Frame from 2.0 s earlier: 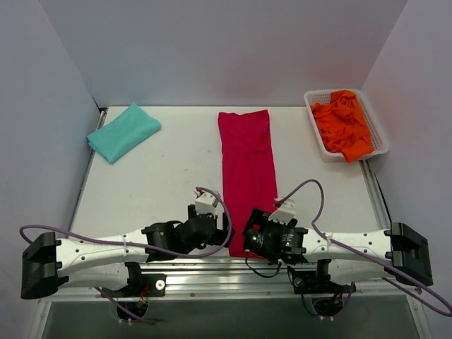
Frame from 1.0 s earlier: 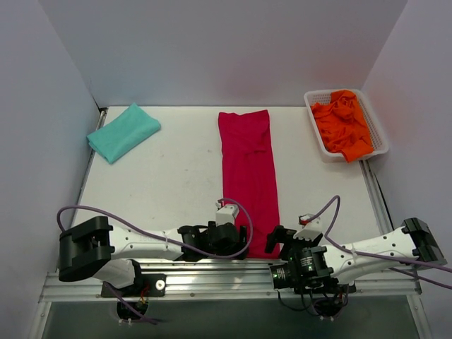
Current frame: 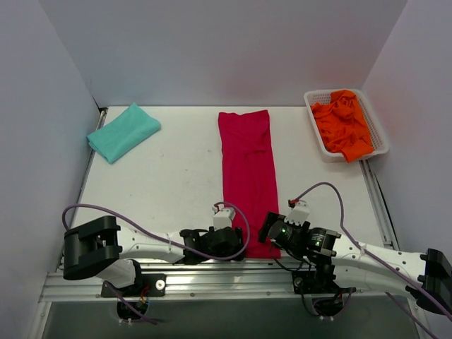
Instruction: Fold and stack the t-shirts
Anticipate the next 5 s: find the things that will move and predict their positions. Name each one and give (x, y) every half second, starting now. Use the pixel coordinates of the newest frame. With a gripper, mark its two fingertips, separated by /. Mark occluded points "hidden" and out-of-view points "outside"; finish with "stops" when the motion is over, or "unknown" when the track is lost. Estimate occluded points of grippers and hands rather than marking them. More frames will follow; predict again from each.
crimson t-shirt: (249, 184) (249, 184) (248, 182) (247, 182) (246, 182) (245, 182) (242, 179) (242, 164) (241, 161) (240, 159) (239, 154)
left gripper: (239, 229)/(212, 228) (234, 234)/(227, 232) (230, 230)/(225, 229) (228, 230)/(224, 229) (226, 231)/(222, 230) (223, 232)/(218, 231) (218, 234)/(214, 232) (214, 203)/(210, 198) (215, 178)/(212, 174) (221, 162)/(218, 159) (229, 140)/(219, 124)
right gripper: (261, 241)/(270, 213) (264, 249)/(273, 222) (269, 244)/(274, 231) (272, 239)/(276, 231) (269, 237)/(272, 230) (267, 237)/(269, 232) (263, 235)/(266, 232) (263, 208)/(266, 204) (252, 182)/(256, 179) (249, 161)/(253, 158) (243, 142)/(248, 138)

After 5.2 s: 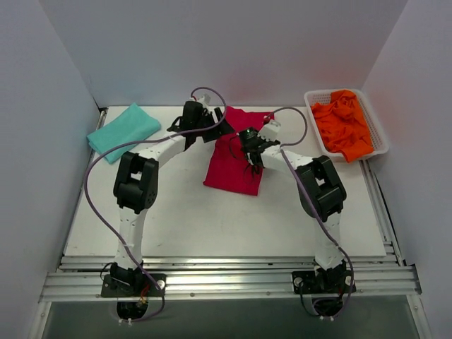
crimson t-shirt: (239, 152) (239, 152) (239, 152) (239, 152) (239, 152) (239, 152) (241, 161) (232, 168) (225, 171) (218, 174) (217, 171)
left gripper: (232, 131)/(218, 109) (227, 142)/(212, 120) (222, 158)/(206, 137) (217, 174)/(199, 154) (215, 180)/(197, 160) (215, 183)/(211, 179) (211, 196)/(208, 193) (206, 194)/(202, 190) (199, 185)/(196, 181) (192, 176)/(189, 172) (190, 173)/(182, 164)
right gripper: (240, 135)/(246, 131) (241, 146)/(252, 138) (244, 165)/(254, 155) (246, 183)/(257, 172) (249, 189)/(254, 182) (250, 190)/(254, 186) (251, 198)/(254, 194) (247, 190)/(250, 186) (241, 176)/(244, 173) (235, 163)/(238, 160) (238, 158)/(244, 149)

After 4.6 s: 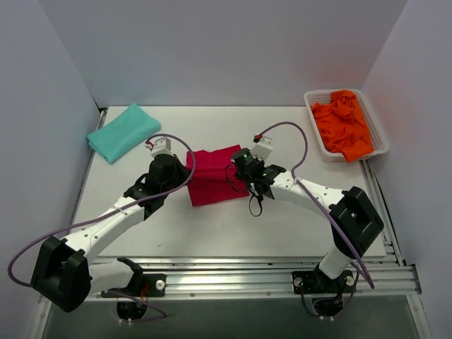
crimson t-shirt: (217, 175) (217, 170) (217, 164) (218, 160) (219, 159) (220, 158) (202, 152) (173, 143) (143, 134) (129, 130) (129, 130)
left gripper: (191, 174)/(188, 170) (189, 172)/(180, 163) (188, 170)/(172, 156) (188, 168)/(167, 150) (192, 165)/(179, 153) (196, 161)/(191, 156) (180, 149)/(173, 142) (149, 132)/(135, 121) (119, 116)/(98, 99) (131, 115)/(110, 92) (169, 125)/(153, 97)
right gripper: (234, 160)/(237, 157) (239, 157)/(246, 147) (245, 154)/(254, 137) (251, 152)/(263, 129) (257, 153)/(270, 130) (263, 153)/(277, 130) (264, 153)/(278, 131) (260, 154)/(275, 132) (257, 154)/(271, 132) (242, 155)/(254, 131) (222, 157)/(230, 131)

